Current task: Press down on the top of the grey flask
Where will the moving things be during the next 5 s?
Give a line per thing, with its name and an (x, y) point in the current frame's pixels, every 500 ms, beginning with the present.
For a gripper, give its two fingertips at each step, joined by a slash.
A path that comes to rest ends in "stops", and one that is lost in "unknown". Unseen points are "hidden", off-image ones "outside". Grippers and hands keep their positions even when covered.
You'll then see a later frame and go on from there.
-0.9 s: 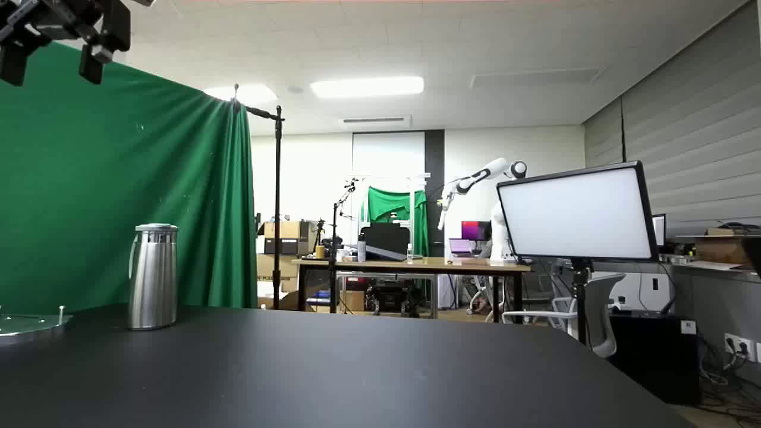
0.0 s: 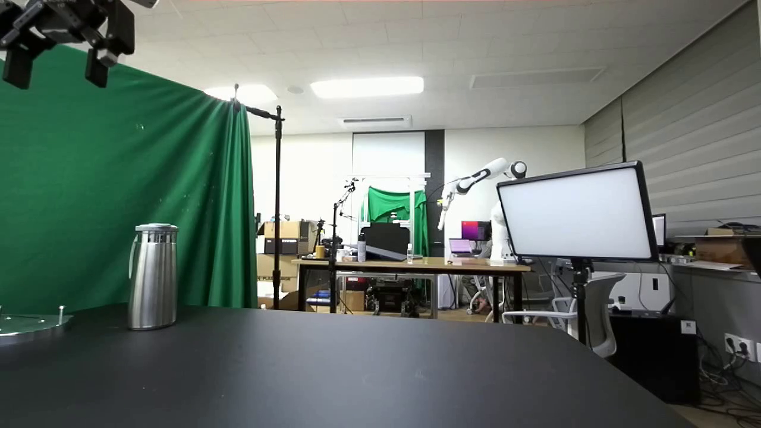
gripper: (95, 87)/(20, 88) (159, 128)/(99, 127) (182, 160)/(158, 159) (165, 176)/(165, 176) (166, 181)/(166, 181) (163, 188)/(163, 188) (157, 203)/(157, 202) (155, 217)/(155, 217) (156, 223)/(156, 223) stops

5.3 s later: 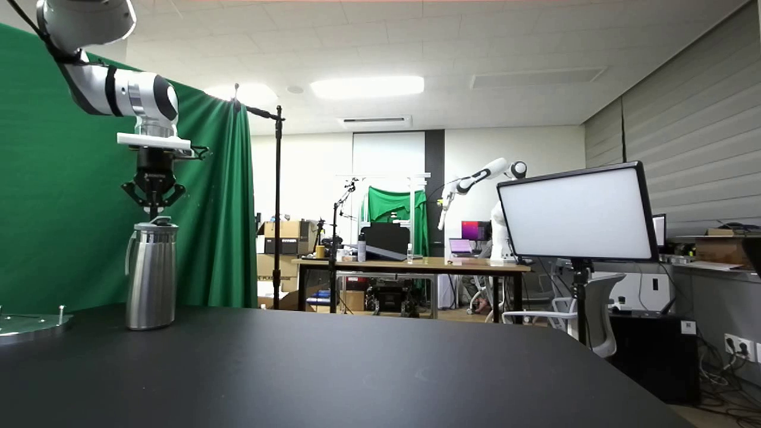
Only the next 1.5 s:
gripper: (155, 223)/(155, 223) (156, 224)/(156, 224) (161, 209)/(161, 209) (166, 178)/(156, 178)

